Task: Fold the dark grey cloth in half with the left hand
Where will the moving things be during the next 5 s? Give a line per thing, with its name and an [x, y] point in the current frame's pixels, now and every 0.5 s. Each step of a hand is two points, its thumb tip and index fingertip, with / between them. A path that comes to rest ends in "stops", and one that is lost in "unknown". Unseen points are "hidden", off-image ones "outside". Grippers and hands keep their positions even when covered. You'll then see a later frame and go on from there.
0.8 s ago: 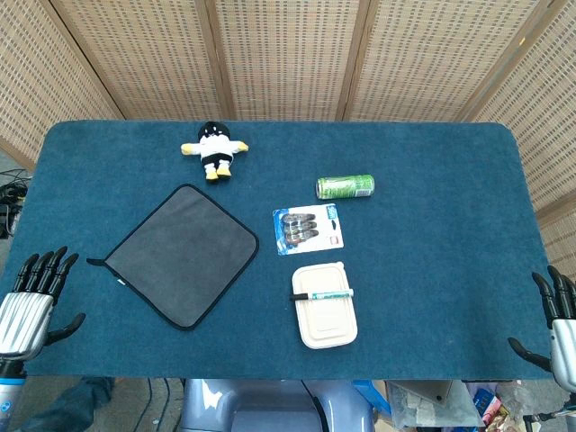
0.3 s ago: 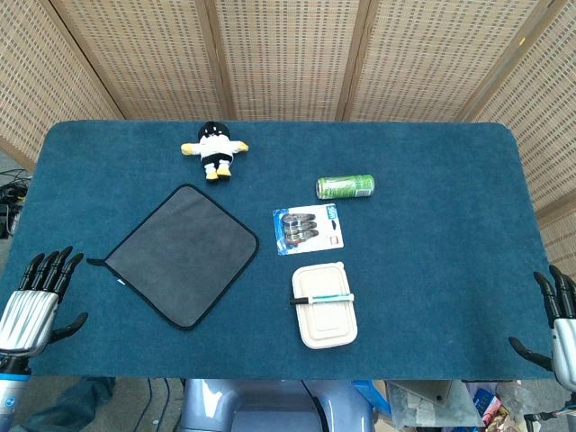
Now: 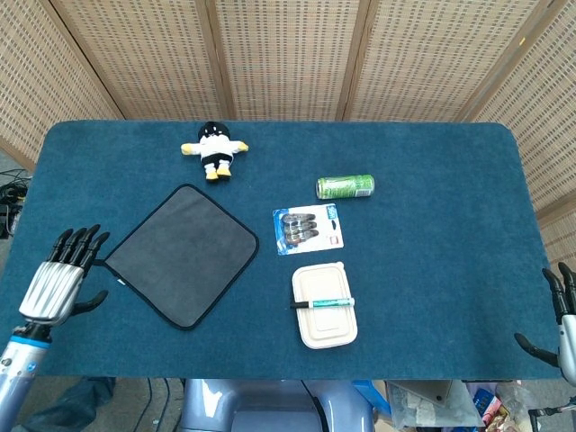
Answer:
dark grey and green cloth: [182, 257] [182, 257] [182, 257] [182, 257] [182, 257] [182, 257] [181, 257] [181, 257] [179, 257] [175, 260] [168, 269]
left robot hand: [106, 292]/[109, 234] [176, 247]/[193, 211] [219, 224]/[232, 199] [233, 229]/[246, 209] [225, 227]/[236, 208] [224, 225]/[233, 210] [224, 222]/[230, 212] [223, 222]/[228, 215] [217, 227]/[222, 219] [203, 238]/[208, 227] [167, 272]/[173, 261]
right robot hand: [516, 335]/[544, 269] [527, 330]/[558, 266] [536, 327]/[570, 264] [536, 327]/[570, 264] [536, 327]/[571, 265] [536, 327]/[571, 265] [536, 327]/[571, 265] [535, 327]/[569, 265] [533, 328]/[567, 265] stops

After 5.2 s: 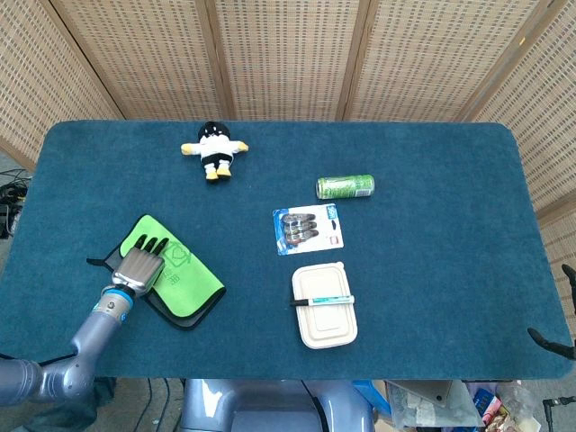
left robot hand: [153, 286]/[159, 274] [146, 304]/[153, 289] [147, 305]/[155, 293] [140, 303]/[165, 250] [122, 286]/[142, 228] [131, 276]/[145, 220] [138, 276]/[150, 222] [132, 273]/[142, 219] [125, 267]/[134, 213] [120, 262]/[127, 208] [109, 256]/[112, 200]
right robot hand: [529, 329]/[563, 266] [529, 330]/[564, 266] [529, 330]/[563, 266] [527, 331]/[560, 267] [522, 332]/[554, 267] [520, 332]/[550, 267] [520, 332]/[549, 267] [518, 332]/[546, 267] stops

